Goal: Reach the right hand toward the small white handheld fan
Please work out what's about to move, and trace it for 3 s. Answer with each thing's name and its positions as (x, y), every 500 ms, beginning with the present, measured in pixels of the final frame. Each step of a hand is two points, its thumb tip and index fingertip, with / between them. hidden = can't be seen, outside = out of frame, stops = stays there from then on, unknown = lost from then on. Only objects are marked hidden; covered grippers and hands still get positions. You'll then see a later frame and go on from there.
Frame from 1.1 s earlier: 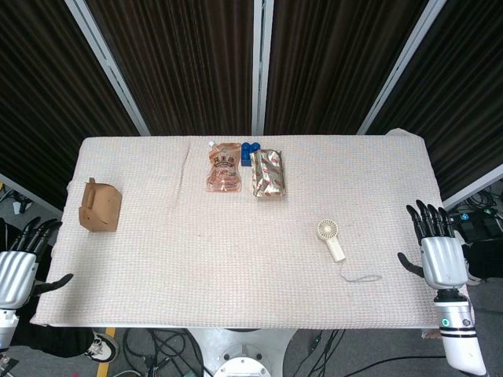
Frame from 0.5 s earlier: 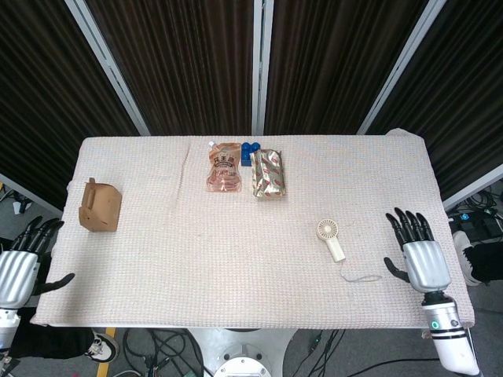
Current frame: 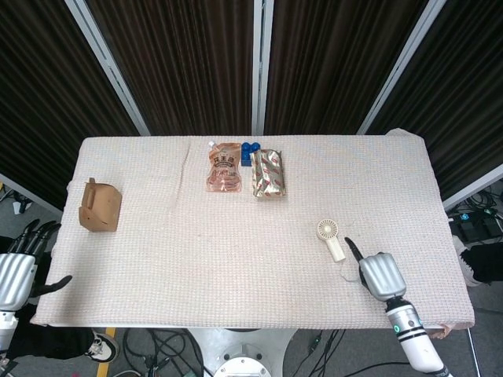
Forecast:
right robot hand: (364, 281)/(346, 238) (354, 280)/(337, 240) (352, 280)/(336, 240) (351, 280)/(335, 240) (350, 280)/(333, 240) (351, 275)/(335, 234) (405, 263)/(397, 210)

